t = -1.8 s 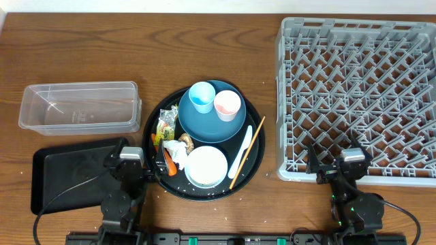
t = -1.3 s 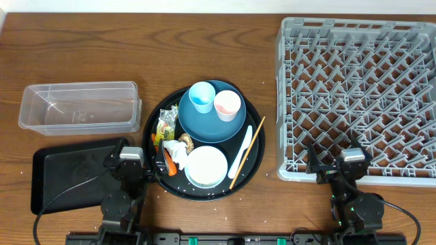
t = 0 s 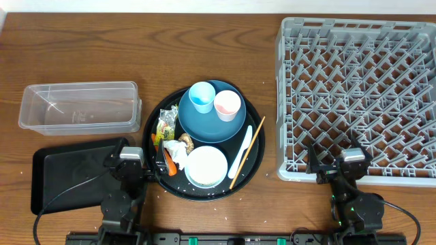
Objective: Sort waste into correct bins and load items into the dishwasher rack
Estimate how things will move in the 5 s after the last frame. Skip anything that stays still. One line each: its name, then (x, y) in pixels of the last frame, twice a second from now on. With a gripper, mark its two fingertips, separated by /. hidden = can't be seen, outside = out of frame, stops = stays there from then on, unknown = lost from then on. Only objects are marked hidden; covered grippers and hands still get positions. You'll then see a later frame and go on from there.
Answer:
crumpled white napkin: (176, 152) (176, 152) (176, 152) (176, 152) (176, 152) (177, 153) (177, 154) (178, 154) (178, 146) (167, 134) (112, 106)
left gripper: (121, 140)/(161, 140) (121, 140)/(161, 140) (131, 139)/(170, 145) (150, 137)/(170, 156) (158, 132)/(166, 157) (154, 129)/(170, 149) (162, 138)/(178, 151) (170, 147)/(186, 152) (172, 139)/(184, 143) (162, 128)/(172, 131) (106, 102)/(115, 107)

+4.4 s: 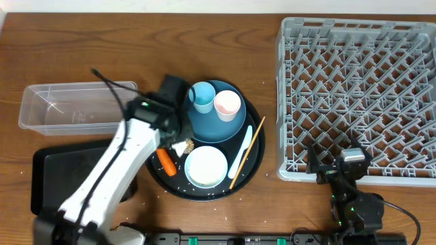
crumpled white napkin: (178, 140) (123, 112) (77, 112) (71, 113) (74, 114) hidden (74, 114) stops
left gripper: (173, 133)/(183, 136) (117, 107)/(126, 112) (74, 105)/(80, 111) (63, 104)/(73, 110) (70, 103)/(85, 110) (119, 113)/(140, 124) (149, 127)/(169, 134) (152, 125)/(173, 131) (154, 125)/(175, 130) (161, 126)/(172, 128) (162, 124)/(170, 126)

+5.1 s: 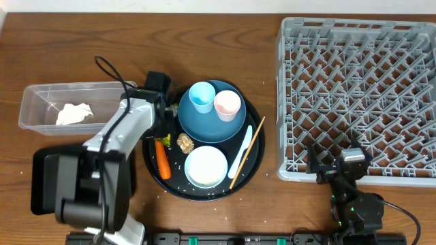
yellow and silver wrapper: (166, 125) (146, 95) (130, 104) (113, 112) (107, 116) stops
orange carrot: (162, 157) (162, 157) (162, 157) (162, 157) (162, 157) (162, 157) (162, 157) (162, 157) (162, 158) (161, 158) (165, 140)
left gripper: (162, 124)/(170, 126) (142, 97)/(151, 100) (125, 102)/(128, 108) (107, 108)/(106, 116) (104, 112)/(100, 128) (121, 129)/(125, 144) (145, 158)/(168, 160) (149, 158)/(171, 159) (151, 158)/(172, 159) (155, 158)/(169, 157) (160, 144)/(172, 140)

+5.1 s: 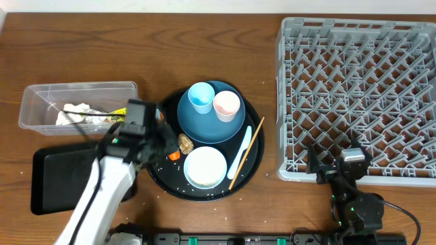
orange carrot: (166, 135) (132, 151) (97, 168) (72, 180) (77, 184) (77, 184) (77, 184) (77, 184) (76, 178) (80, 169) (79, 172)
black rectangular tray: (82, 176) (82, 176) (82, 176) (82, 176) (82, 176) (82, 176) (82, 176) (82, 176) (83, 167) stops
left gripper: (161, 140)/(173, 136) (128, 153)/(136, 154) (95, 165)/(98, 172) (72, 174)/(71, 186) (75, 173)/(70, 198) (73, 181)/(68, 204) (69, 190)/(65, 208) (66, 198)/(62, 213) (64, 195)/(62, 207) (52, 187)/(53, 203) (111, 142)/(113, 161)

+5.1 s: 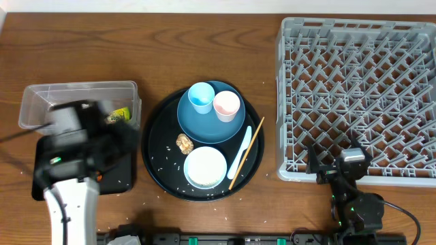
brown dried mushroom: (185, 144) (185, 144) (184, 143) (183, 142) (181, 140) (134, 147) (91, 156) (79, 156) (69, 157) hidden hidden
left gripper: (126, 131)/(128, 151) (159, 137)/(177, 141) (170, 141)/(187, 138) (171, 140)/(186, 136) (173, 140)/(185, 134) (127, 148)/(138, 141) (85, 159)/(94, 149) (74, 160)/(82, 149) (64, 162)/(72, 148) (64, 165)/(72, 142) (113, 159)/(127, 141)

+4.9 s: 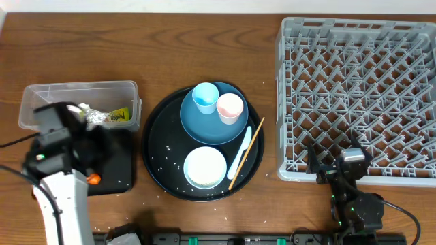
light blue bowl of rice: (205, 167) (205, 167) (205, 167) (205, 167) (205, 167) (205, 167) (205, 167) (205, 167) (204, 167) (196, 165) (178, 158)
left gripper: (99, 160)/(113, 142) (170, 155)/(184, 140) (219, 162)/(234, 169) (221, 165)/(240, 174) (220, 167)/(238, 176) (220, 167)/(238, 176) (221, 168)/(235, 175) (222, 169)/(231, 174) (221, 170)/(227, 172) (214, 167)/(219, 170) (196, 161)/(201, 164)

